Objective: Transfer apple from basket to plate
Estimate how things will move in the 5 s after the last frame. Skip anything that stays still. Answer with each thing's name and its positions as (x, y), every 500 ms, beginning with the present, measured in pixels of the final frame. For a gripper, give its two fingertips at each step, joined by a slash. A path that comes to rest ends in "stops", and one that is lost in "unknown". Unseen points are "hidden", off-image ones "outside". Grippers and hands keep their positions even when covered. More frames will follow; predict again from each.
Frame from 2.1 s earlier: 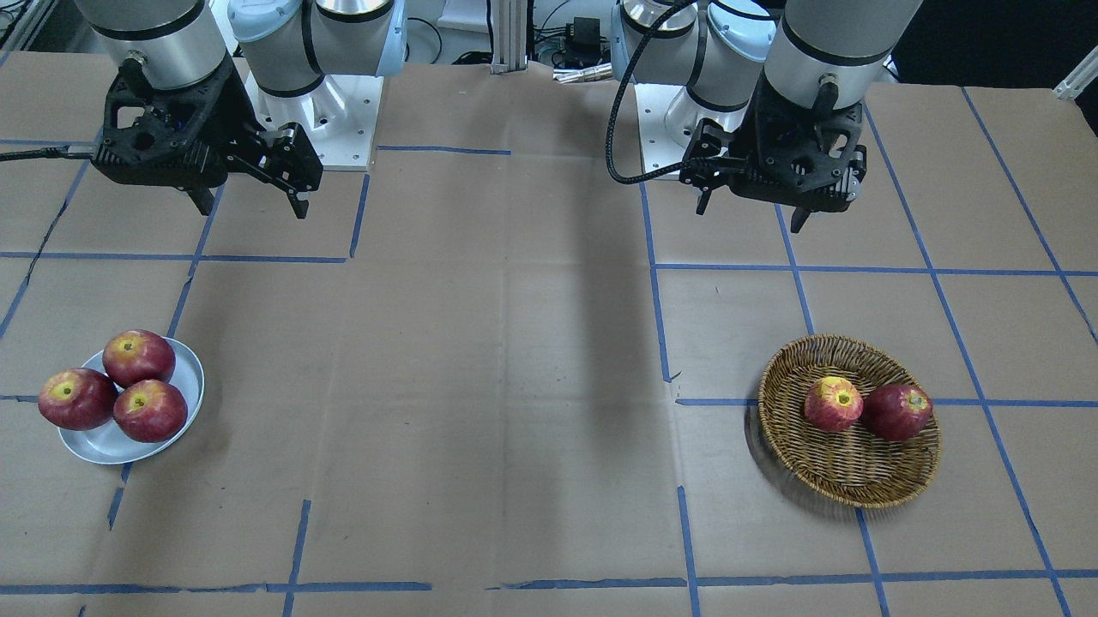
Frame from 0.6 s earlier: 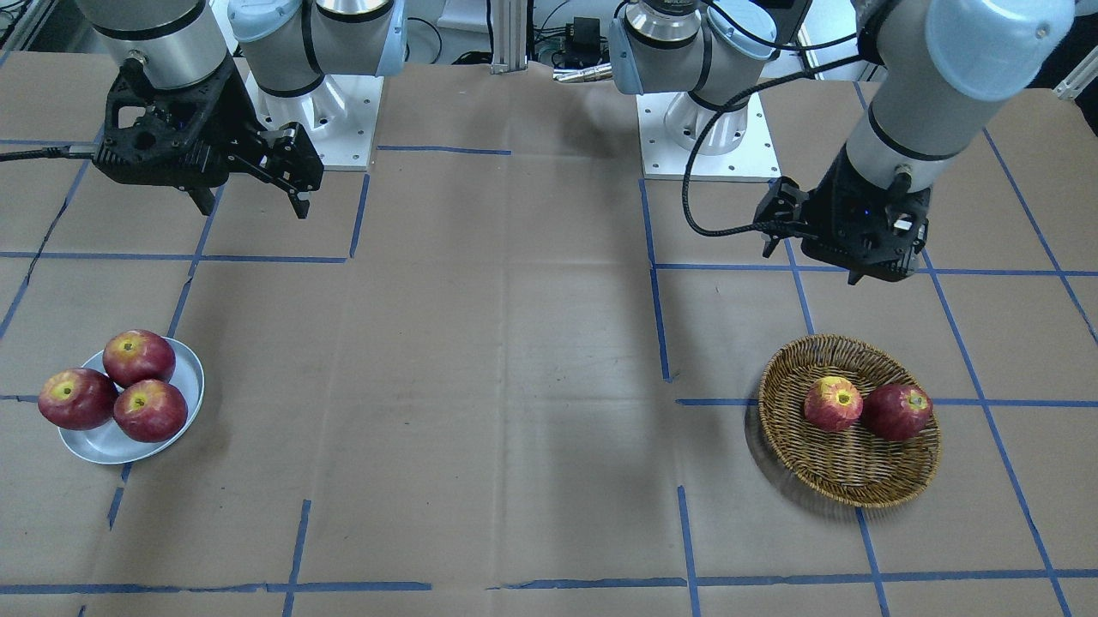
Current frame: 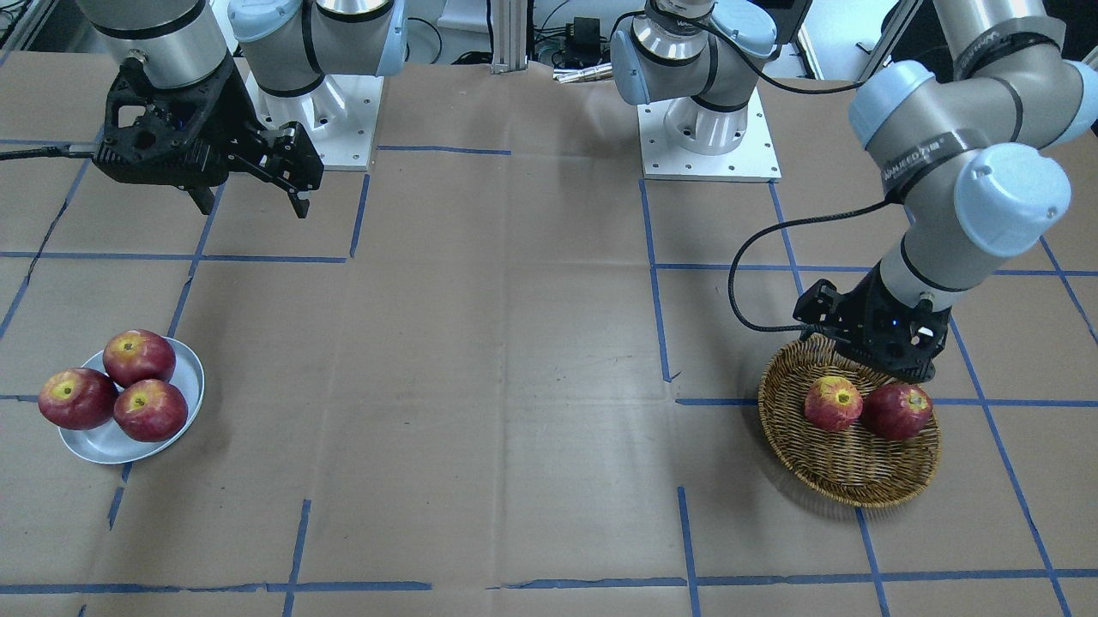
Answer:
red-yellow apple: (832, 403) (832, 403) (832, 403) (813, 401) (788, 399) (764, 396) (689, 396) (598, 396) (506, 396) stops
robot's left gripper: (873, 362)/(805, 335) (887, 408)/(823, 380) (876, 419)/(815, 391) (856, 419)/(803, 394) (842, 416)/(810, 401) (811, 409)/(774, 397) (659, 381)/(620, 374) (544, 385)/(509, 380) (527, 401)/(493, 395) (527, 403)/(492, 396) (538, 403)/(480, 393)

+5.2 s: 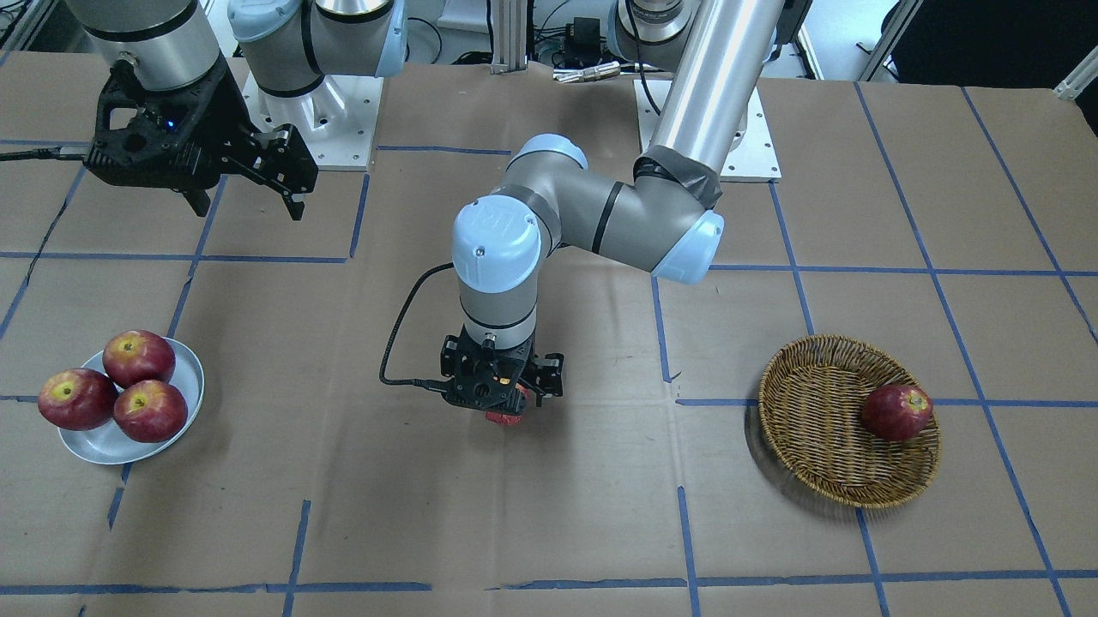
red-yellow apple: (506, 398) (506, 398) (506, 398) (506, 398) (506, 398) (506, 398) (505, 399) (503, 400) (501, 401) (379, 385) (251, 371)
robot's left gripper: (540, 397)/(477, 385) (608, 316)/(534, 307) (706, 231)/(624, 222) (763, 204)/(679, 196) (768, 209)/(685, 201) stops
robot's right gripper: (296, 214)/(211, 210) (298, 214)/(212, 210) (304, 225)/(218, 221) (365, 255)/(282, 249) (470, 301)/(394, 294) (527, 353)/(459, 347) (544, 387)/(481, 383) (532, 397)/(473, 392) (518, 404)/(482, 401) (443, 389)/(404, 384) (250, 357)/(207, 354)

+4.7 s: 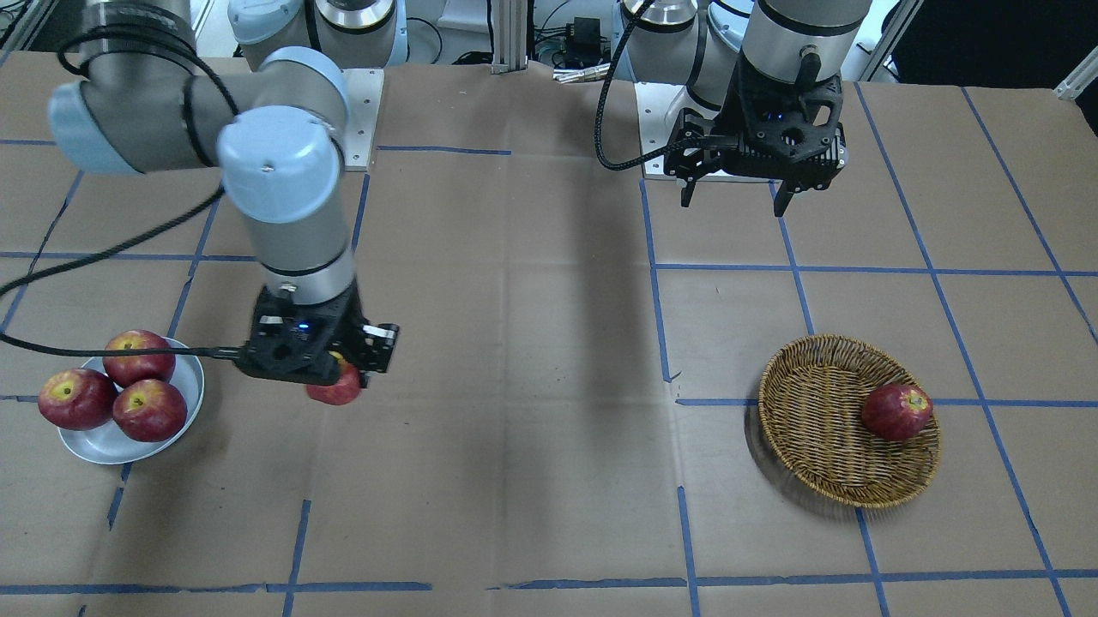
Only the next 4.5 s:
red-yellow apple: (333, 379) (201, 365) (79, 354) (83, 360) (88, 367) (91, 371) stops
robot's right gripper: (369, 380)/(328, 375) (194, 348)/(150, 345) (119, 359)/(77, 359) (122, 372)/(83, 374) (124, 370)/(83, 371) (114, 370)/(43, 371) (113, 340)/(30, 343) (210, 251)/(128, 248) (286, 218)/(202, 213) (297, 214)/(213, 209)

